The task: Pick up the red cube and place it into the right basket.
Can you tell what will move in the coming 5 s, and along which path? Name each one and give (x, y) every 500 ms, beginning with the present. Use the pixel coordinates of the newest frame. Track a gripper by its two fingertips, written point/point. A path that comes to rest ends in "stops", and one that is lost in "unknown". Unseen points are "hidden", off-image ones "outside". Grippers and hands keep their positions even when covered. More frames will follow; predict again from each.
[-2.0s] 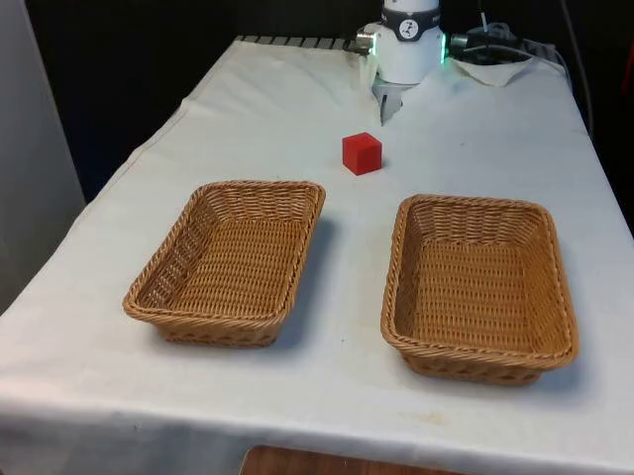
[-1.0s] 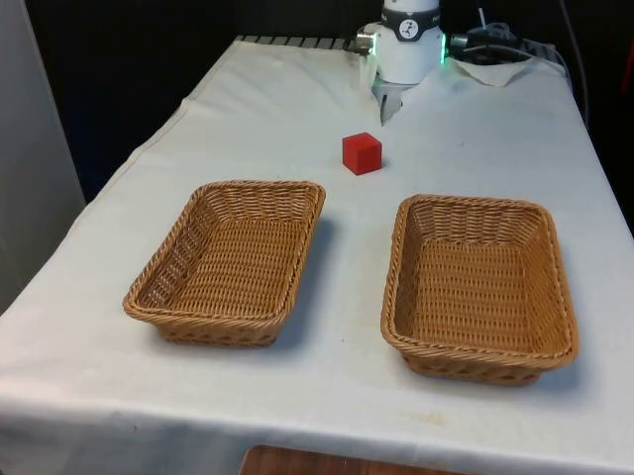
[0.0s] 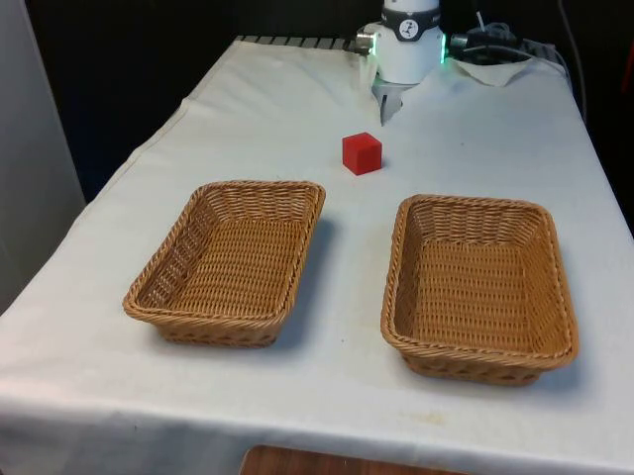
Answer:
black two-finger gripper: outside (360, 33)/(426, 25) (362, 62)/(424, 51) (364, 85)/(421, 76) (349, 107)/(403, 99) (329, 129)/(381, 122) (334, 138)/(386, 131) (339, 147)/(390, 141) (334, 158)/(384, 152) stops

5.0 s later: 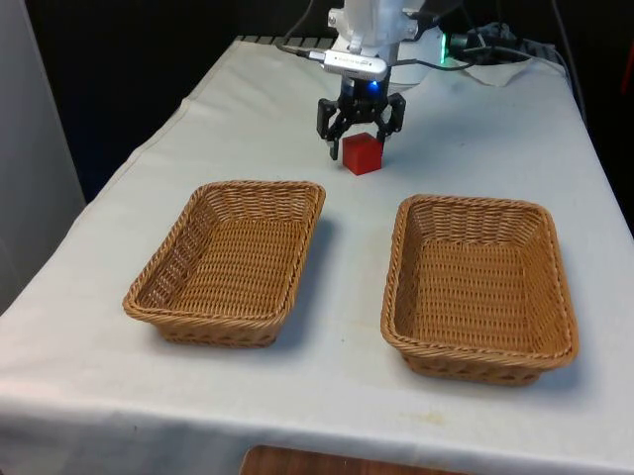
red cube: (362, 153) (358, 153) (359, 135) (361, 117) (359, 98) (351, 83) (346, 79) (334, 89) (320, 103) (301, 113) (281, 124)
black two-finger gripper: (334, 159)/(379, 152) (340, 160)/(373, 153) (341, 143)/(376, 137) (343, 125)/(379, 120) (341, 107)/(379, 103) (332, 91)/(371, 90) (326, 88)/(367, 87) (314, 98)/(355, 97) (299, 113)/(342, 111) (280, 122)/(323, 122) (260, 132)/(303, 134)

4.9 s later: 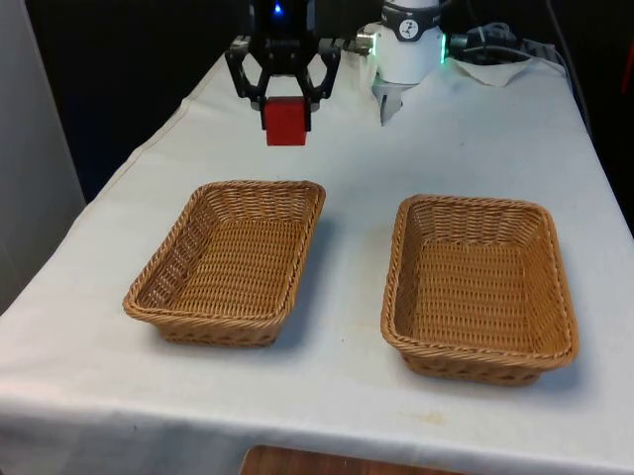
red cube: (285, 121) (263, 136) (249, 167) (239, 201) (237, 227) (238, 236) (238, 240) stops
black two-finger gripper: (265, 129)/(308, 131) (242, 144)/(285, 146) (229, 173)/(270, 178) (220, 204)/(260, 212) (218, 228)/(259, 238) (217, 234)/(262, 244) (210, 225)/(269, 236) (214, 209)/(281, 220) (241, 193)/(311, 201) (275, 185)/(348, 193) (309, 183)/(385, 190)

